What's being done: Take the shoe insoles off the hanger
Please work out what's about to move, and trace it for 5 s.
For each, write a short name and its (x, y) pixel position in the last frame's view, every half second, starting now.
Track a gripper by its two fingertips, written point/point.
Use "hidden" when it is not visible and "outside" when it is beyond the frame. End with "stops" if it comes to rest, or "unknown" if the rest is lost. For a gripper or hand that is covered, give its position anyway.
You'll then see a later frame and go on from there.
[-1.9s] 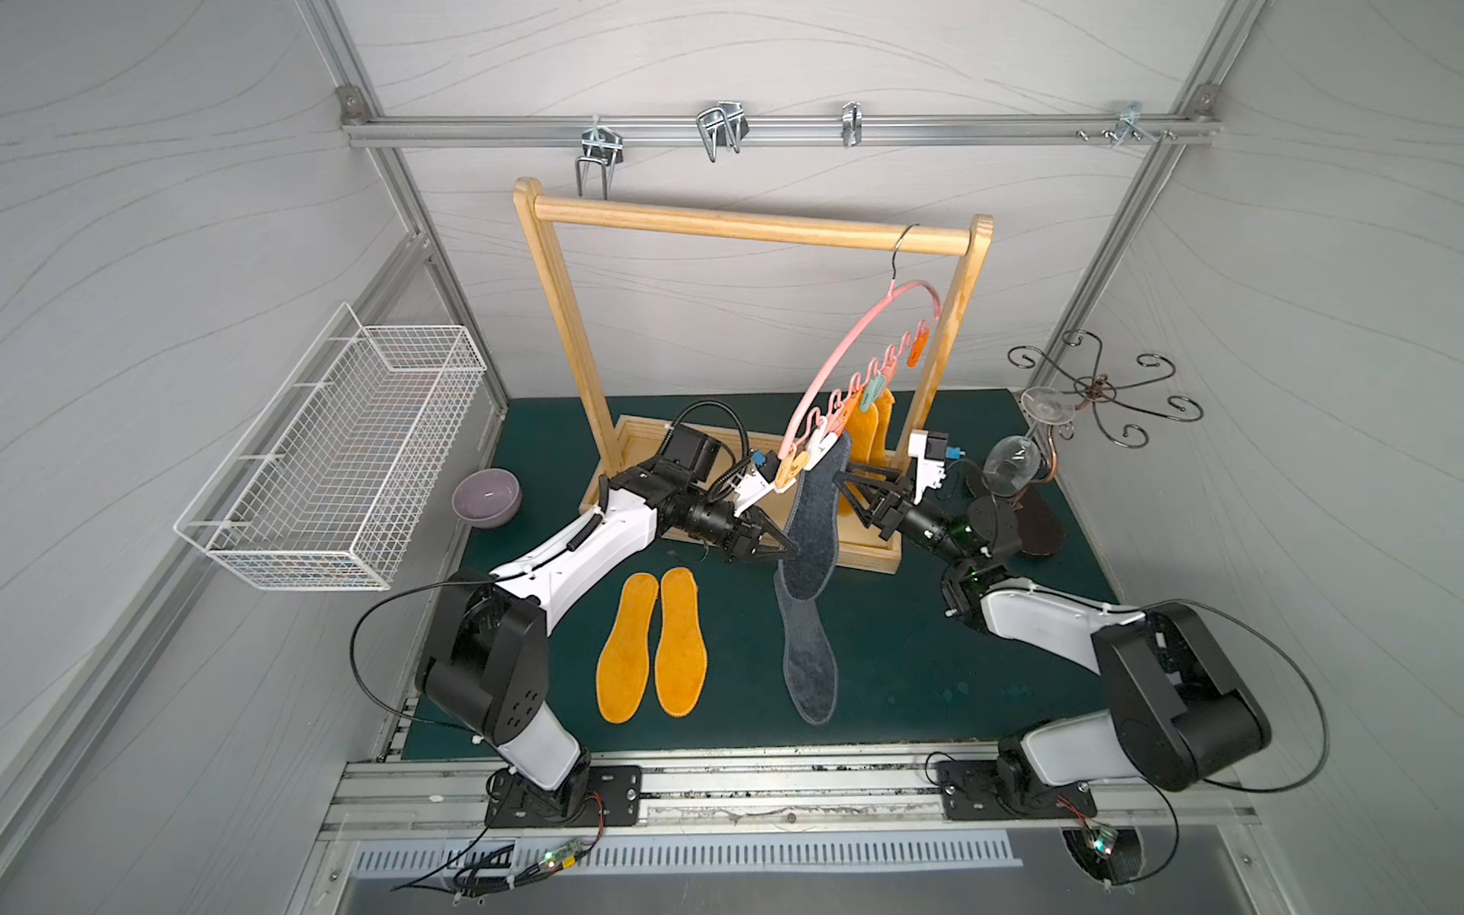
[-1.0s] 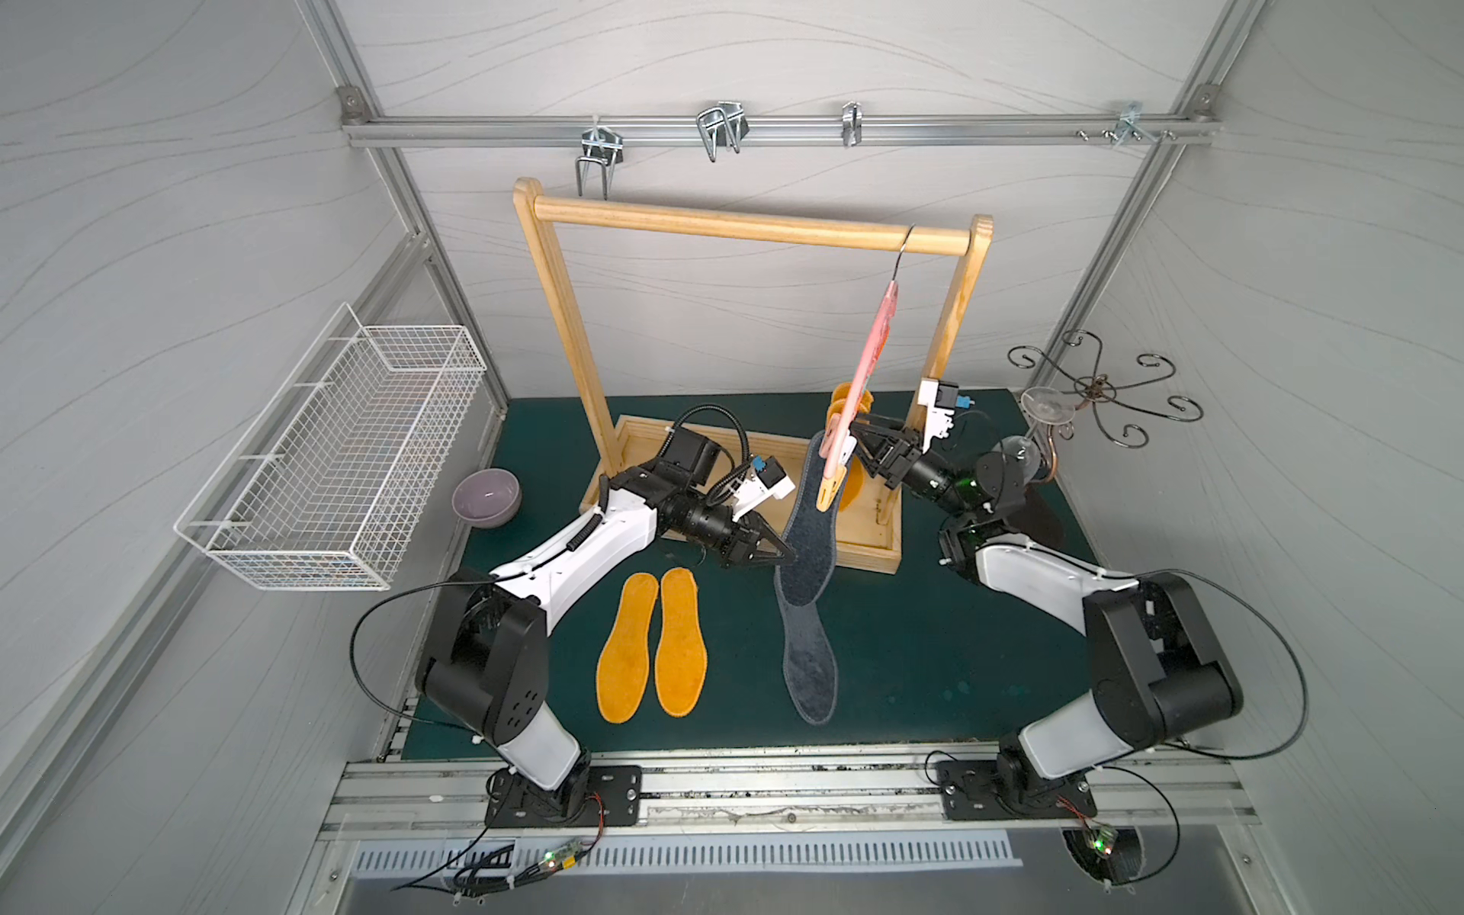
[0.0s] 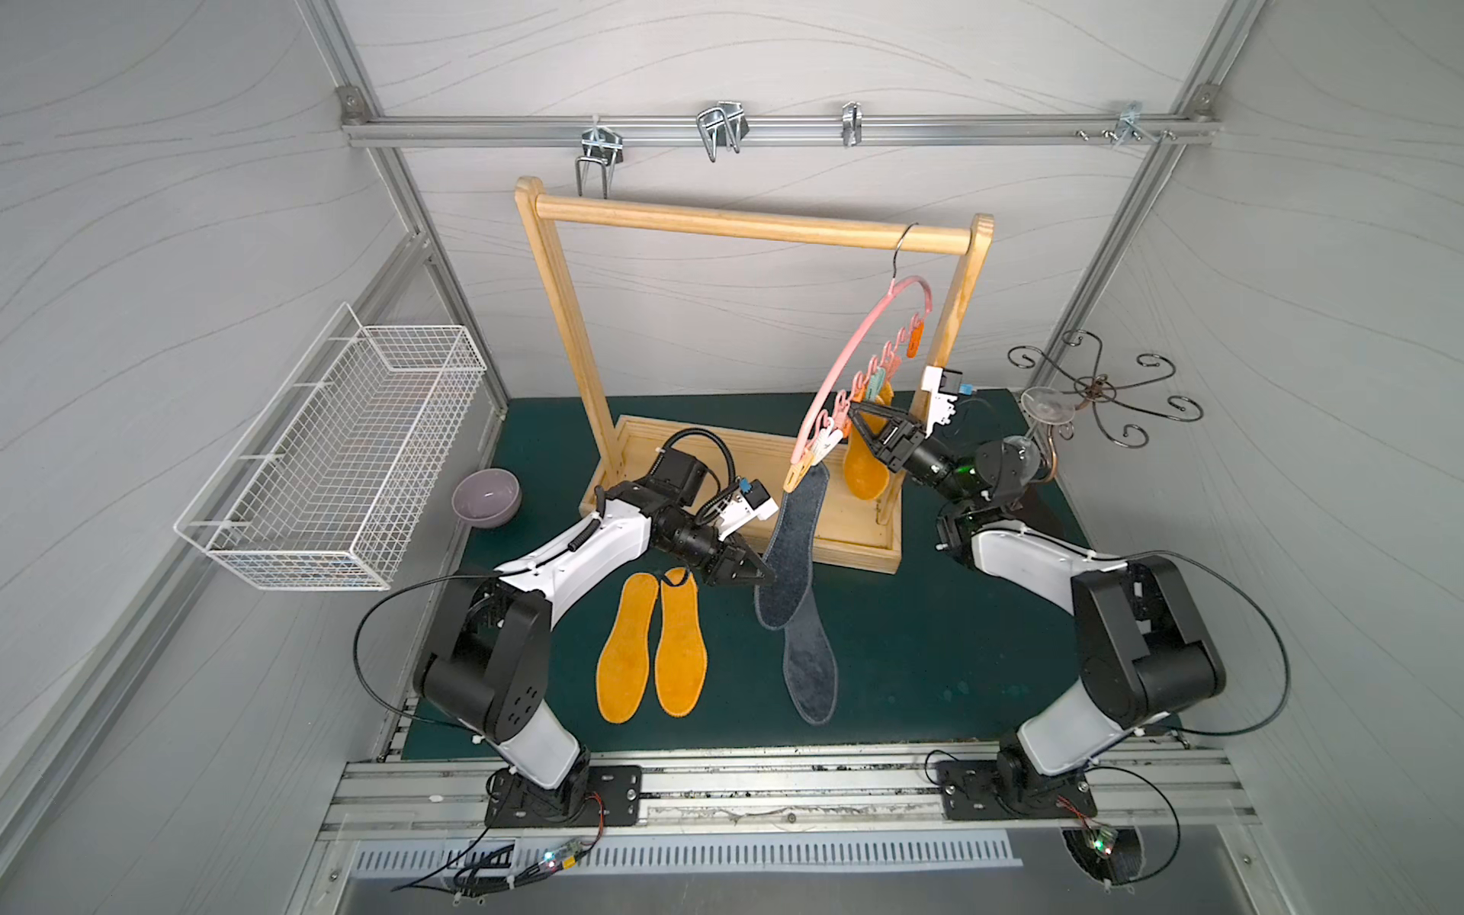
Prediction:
dark gray insole: (789, 549) (764, 558) (754, 551) (746, 545) (748, 549) (748, 556) (743, 599) (743, 624) (743, 649) stops
robot's left gripper: (771, 577)/(772, 578) (748, 593)/(748, 594) (733, 582)/(733, 583) (731, 581)/(731, 582) (731, 587)/(731, 588) (731, 588)/(731, 591) (690, 554)/(702, 569) (661, 541)/(678, 555) (656, 547)/(674, 561) (646, 566)/(664, 582) (647, 562)/(665, 577)
robot's right gripper: (850, 404)/(851, 401) (846, 432)/(849, 430) (844, 485)/(848, 479) (790, 583)/(794, 562) (769, 586)/(777, 566) (751, 567)/(751, 566) (746, 607)/(747, 607) (743, 646)/(744, 646) (743, 651)/(750, 654) (755, 635)/(773, 638) (796, 600)/(830, 592)

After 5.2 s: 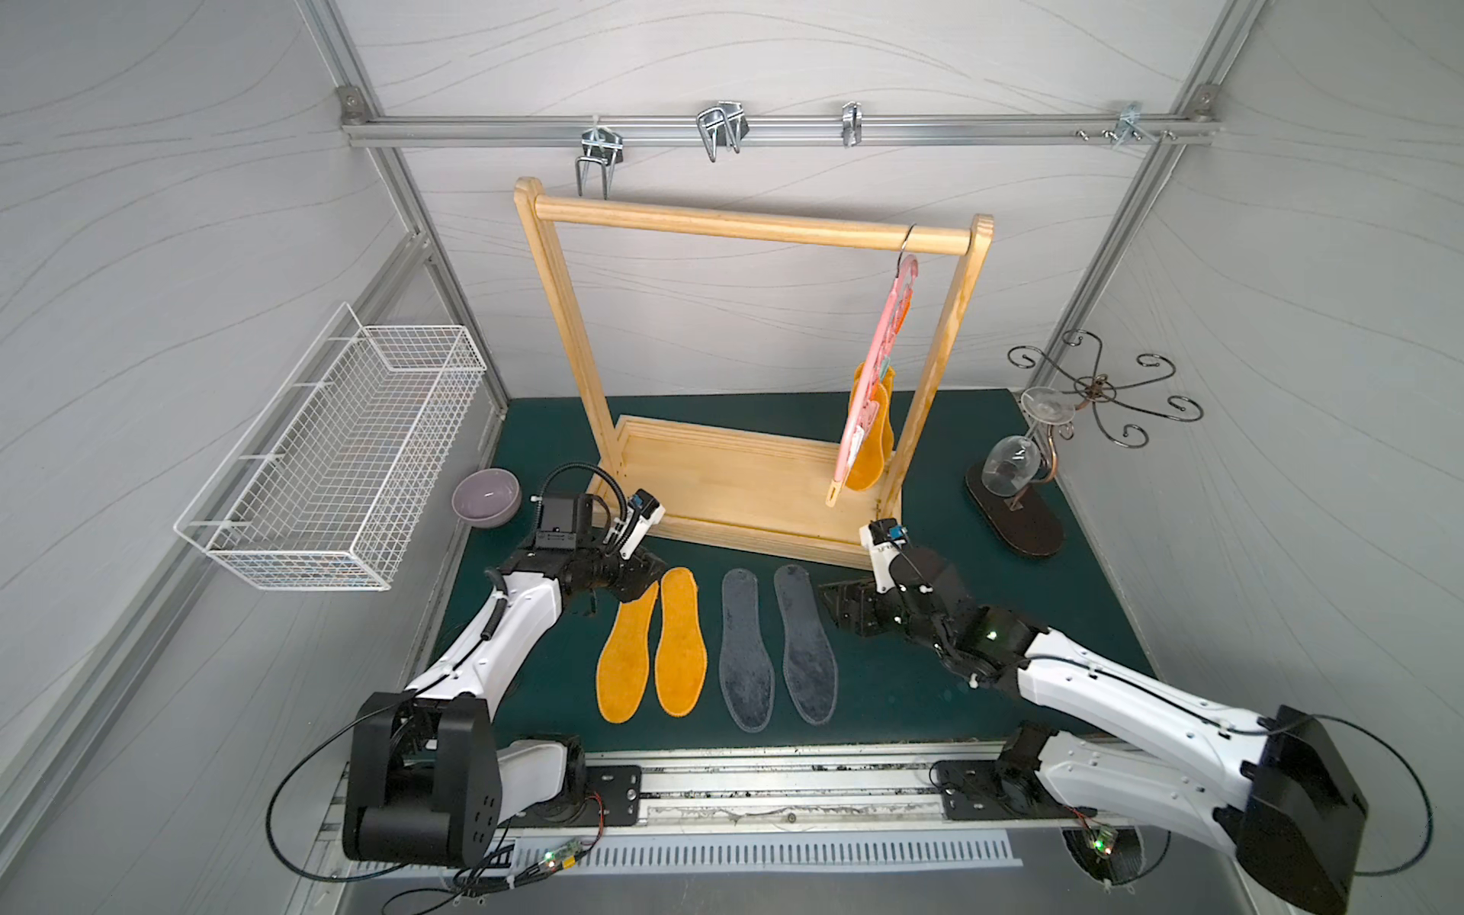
yellow insole: (867, 437) (867, 435) (867, 433) (867, 437) (868, 430) (832, 421) (749, 405) (748, 406) (742, 429) stops
yellow insole: (878, 419) (876, 416) (876, 417) (877, 418) (880, 415) (847, 406) (761, 393) (764, 390) (762, 414) stops
pink clip hanger: (876, 364) (878, 364) (878, 364) (878, 364) (880, 362) (848, 352) (759, 345) (716, 341) stops
robot's left gripper: (647, 552)/(666, 568) (674, 487)/(695, 511) (756, 470)/(778, 505) (814, 418)/(846, 449) (848, 415)/(878, 434) (814, 410)/(821, 413) (740, 410)/(747, 413) (686, 405)/(698, 411) (673, 406)/(695, 415) (654, 418)/(682, 432) (647, 420)/(681, 437)
robot's right gripper: (821, 590)/(862, 582) (885, 556)/(937, 566) (889, 557)/(939, 574) (890, 559)/(938, 580) (890, 564)/(937, 586) (899, 565)/(946, 587) (881, 559)/(928, 571) (800, 531)/(840, 499) (776, 478)/(810, 440) (756, 448)/(788, 410) (735, 435)/(763, 401)

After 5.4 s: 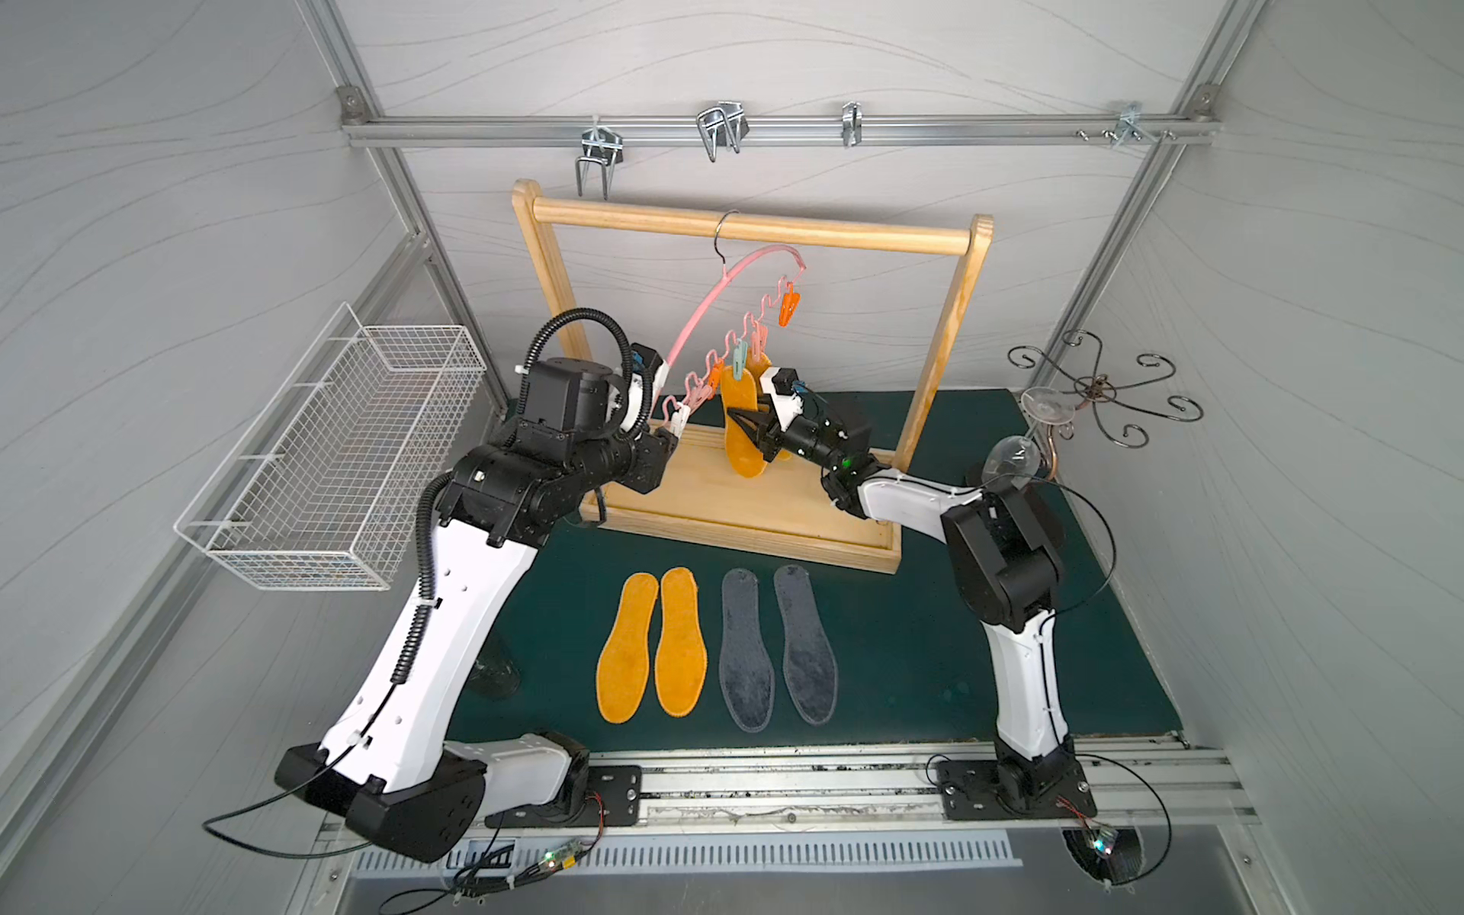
yellow insole: (741, 423) (744, 433) (757, 446) (771, 455) (775, 467) (780, 478) (784, 488) (788, 497) (789, 506) stops
yellow insole: (757, 405) (759, 414) (775, 423) (791, 425) (798, 430) (808, 441) (802, 442) (796, 443) stops
pink clip hanger: (725, 341) (730, 355) (737, 364) (760, 357) (769, 357) (769, 366) (770, 369) (771, 372) (770, 375) (762, 373) (758, 373)
robot's left gripper: (640, 423)/(675, 440) (620, 462)/(674, 500) (617, 522)/(667, 560) (644, 516)/(688, 550) (664, 525)/(702, 558) (688, 516)/(720, 546) (730, 512)/(755, 540) (762, 523)/(777, 545) (775, 541)/(776, 543) (776, 548)/(776, 550) (775, 554)/(775, 555)
robot's right gripper: (728, 409)/(737, 399) (738, 417)/(738, 416) (754, 427)/(756, 426) (768, 434)/(769, 433) (776, 440)/(777, 440) (777, 454)/(778, 453) (785, 466)/(786, 466) (785, 471)/(787, 470) (790, 475)/(791, 475) (802, 468)/(814, 461) (796, 436)/(813, 422)

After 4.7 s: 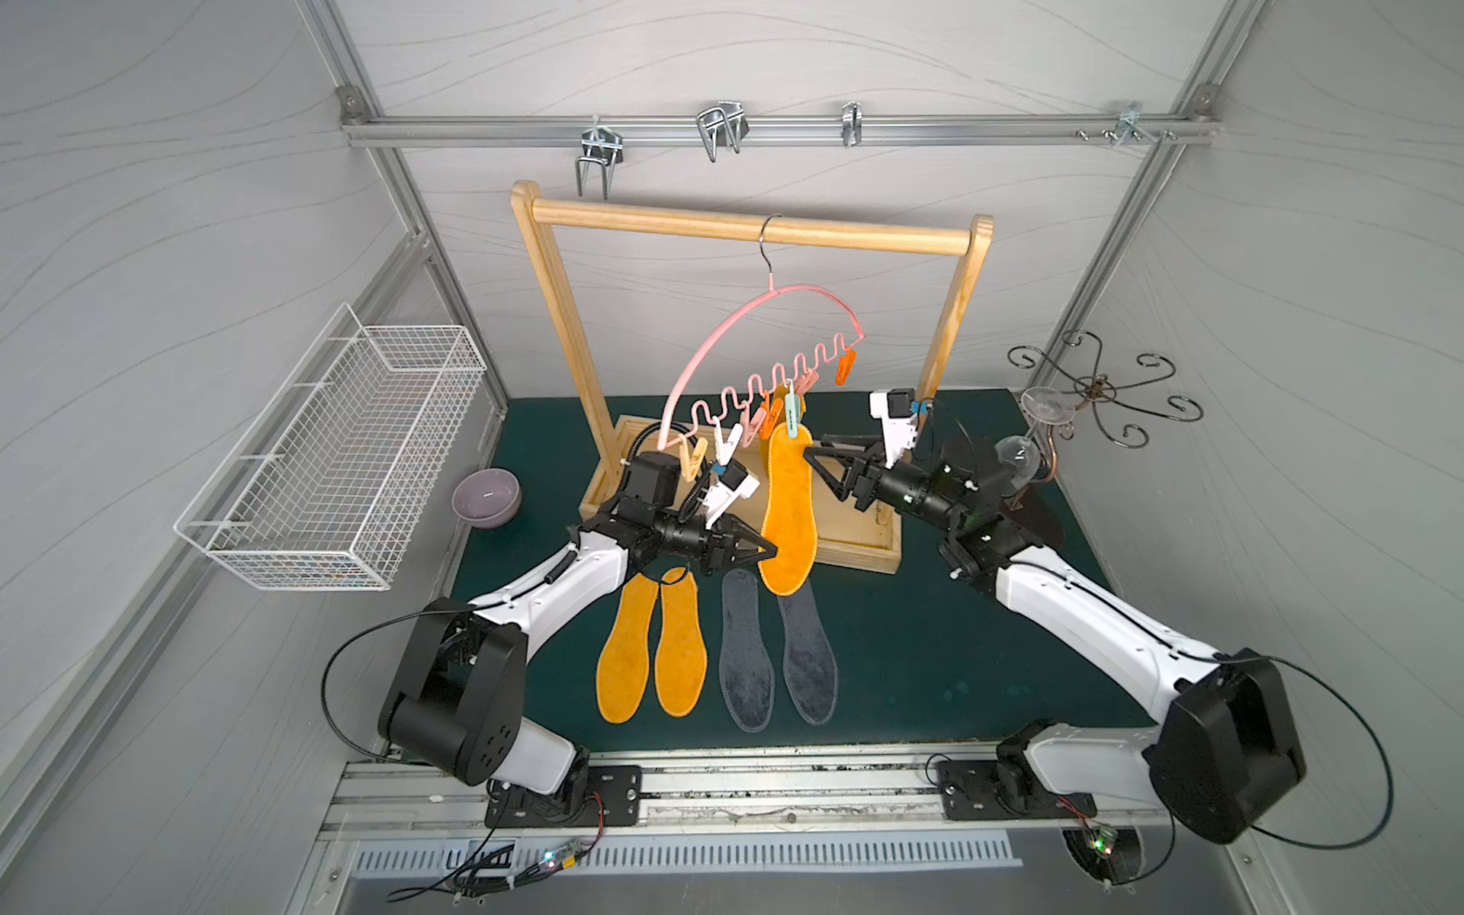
yellow insole: (789, 512) (789, 518) (789, 523) (789, 528) (789, 528) (789, 528) (789, 532) (811, 566) (843, 608) (877, 622) (882, 604)
yellow insole: (785, 441) (784, 442) (778, 437) (755, 382) (801, 413) (777, 392) (800, 419) (798, 420) (790, 413) (773, 400) (783, 410)
robot's left gripper: (775, 551)/(776, 552) (775, 554)/(775, 556) (774, 561)/(774, 562) (773, 564)/(774, 565) (773, 566)/(773, 567) (773, 565)/(773, 567) (772, 568)/(772, 570) (764, 558)/(769, 575) (743, 552)/(753, 572) stops
robot's right gripper: (805, 453)/(821, 441) (788, 422)/(802, 413) (788, 410)/(793, 408) (791, 429)/(802, 427) (804, 490)/(818, 482) (803, 532)/(820, 522) (793, 532)/(799, 529) (800, 535)/(801, 535) (844, 596)/(845, 596) (883, 616)/(884, 616) (893, 573)/(894, 574)

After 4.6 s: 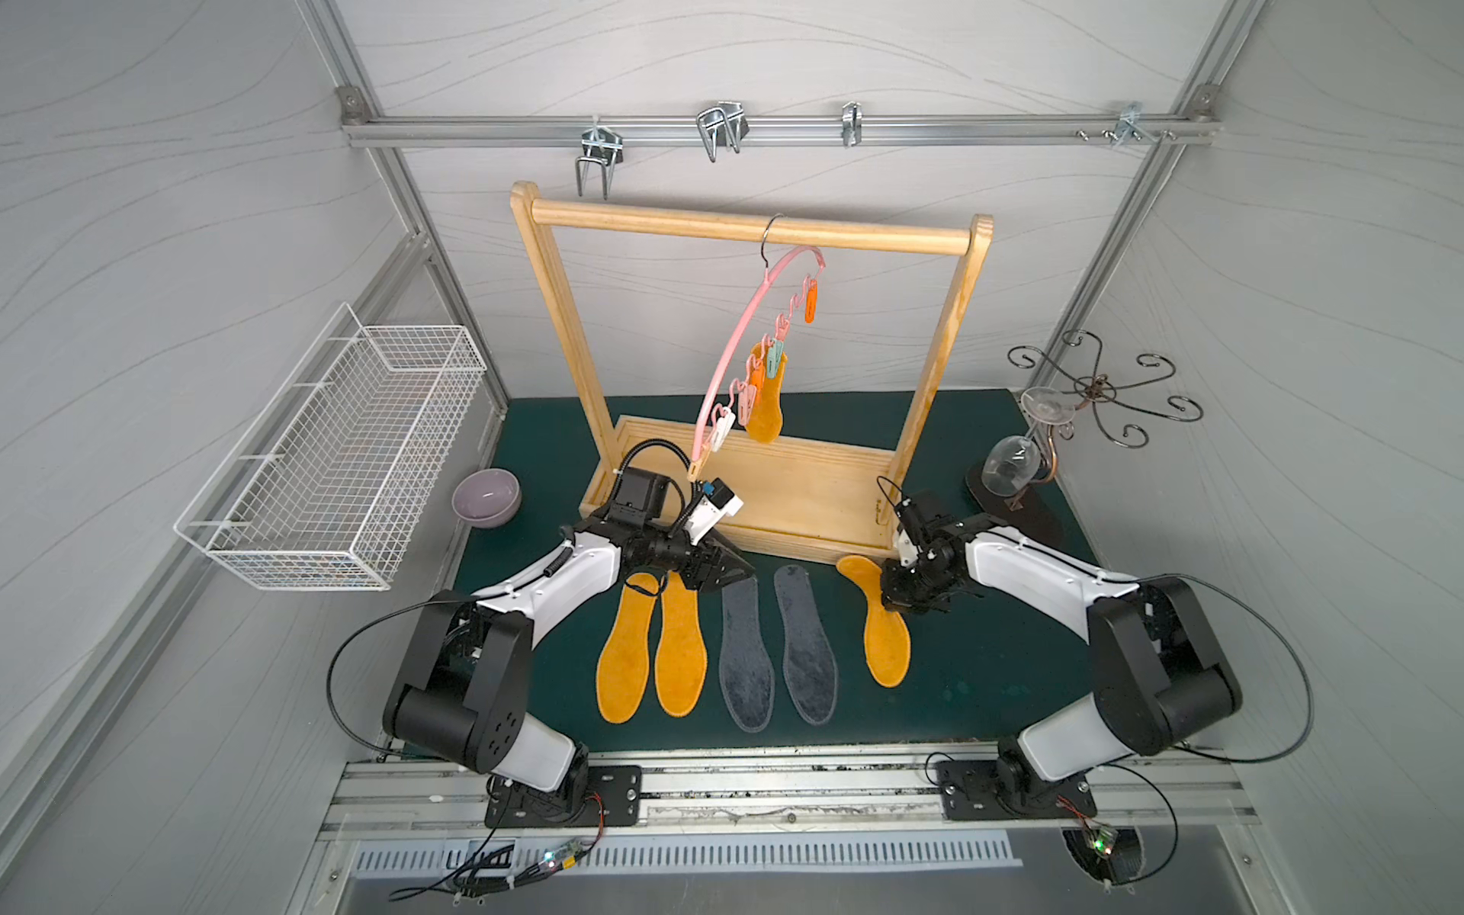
yellow insole: (881, 622) (882, 599) (887, 583) (901, 592) (901, 627) (915, 629) stops
yellow insole: (766, 396) (787, 414) (786, 400) (791, 402) (773, 400) (808, 403) (779, 389) (797, 403) (783, 394) (801, 398) (778, 396)
robot's left gripper: (740, 552)/(752, 573) (740, 554)/(752, 574) (741, 554)/(752, 575) (741, 554)/(752, 575) (742, 557)/(752, 578) (742, 558)/(753, 578) (743, 558)/(753, 578) (740, 556)/(750, 576) (721, 542)/(735, 560) (678, 515)/(707, 536) (674, 514)/(704, 534)
robot's right gripper: (889, 606)/(891, 607) (891, 574)/(892, 574) (897, 560)/(898, 561) (905, 571)/(907, 572) (907, 614)/(908, 615) (919, 618)/(925, 618) (915, 612)/(944, 614) (891, 590)/(924, 585) (836, 559)/(862, 534) (789, 485)/(820, 450) (781, 432)/(819, 396)

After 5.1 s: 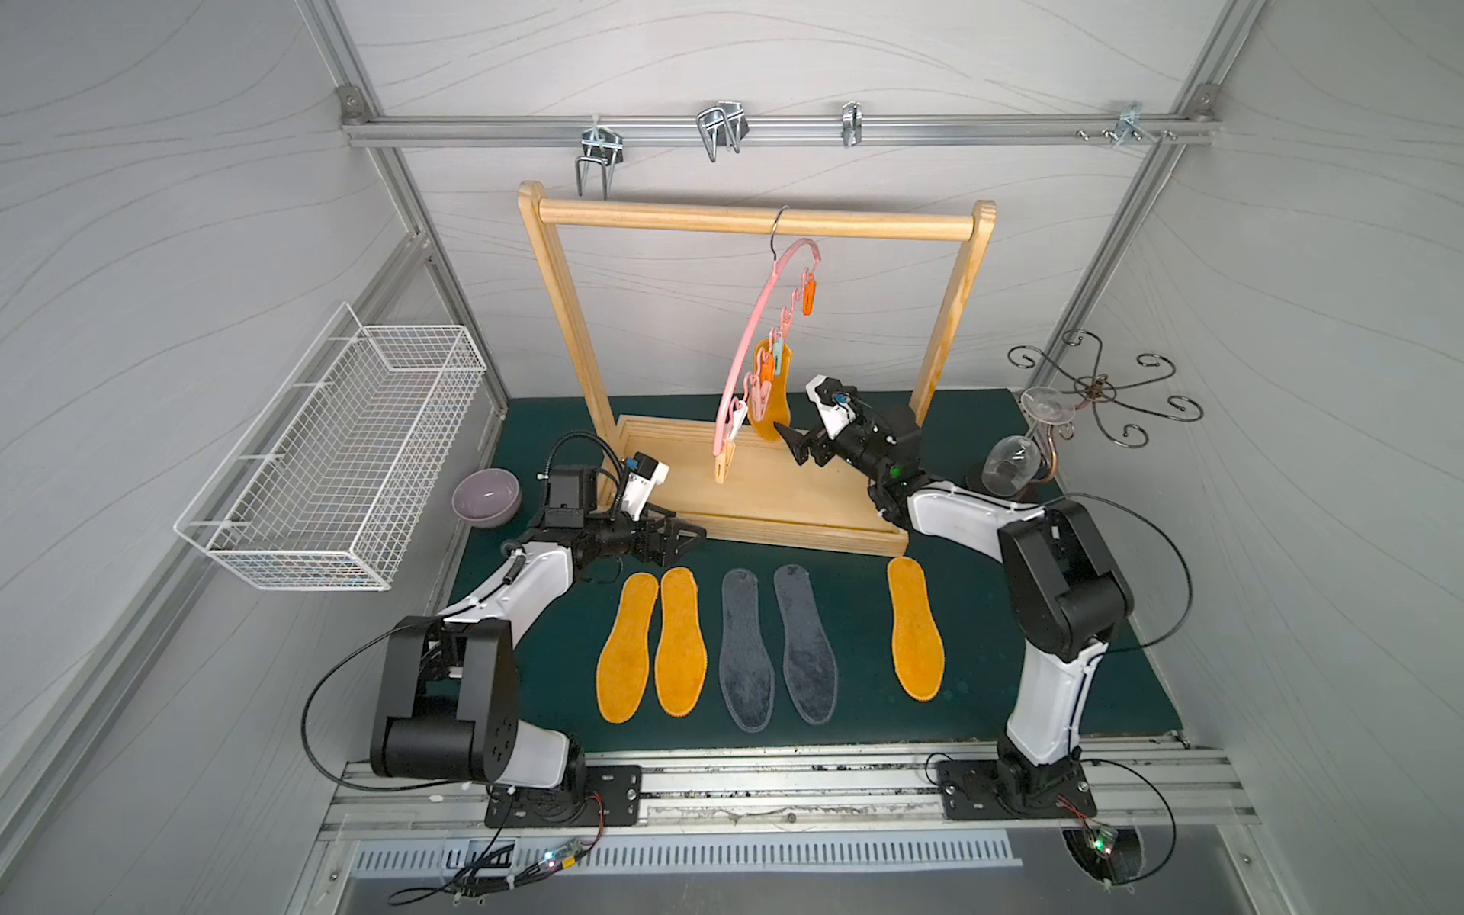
yellow insole: (773, 396) (788, 399) (769, 428) (775, 444) (796, 463) (804, 478) (805, 486) (805, 492) (805, 495) stops
robot's left gripper: (675, 514)/(704, 534) (676, 516)/(704, 536) (677, 517)/(705, 538) (682, 491)/(711, 515) (716, 492)/(741, 516) (743, 498)/(766, 513) (781, 514)/(791, 522) (790, 519)/(791, 520) (791, 525)/(792, 526) stops
robot's right gripper: (775, 423)/(814, 388) (773, 402)/(791, 387) (765, 430)/(767, 429) (775, 446)/(776, 445) (795, 466)/(797, 465) (809, 478)/(810, 477) (809, 486)/(810, 485) (806, 491)/(807, 490) (816, 468)/(838, 464) (819, 417)/(835, 418) (805, 407)/(815, 410)

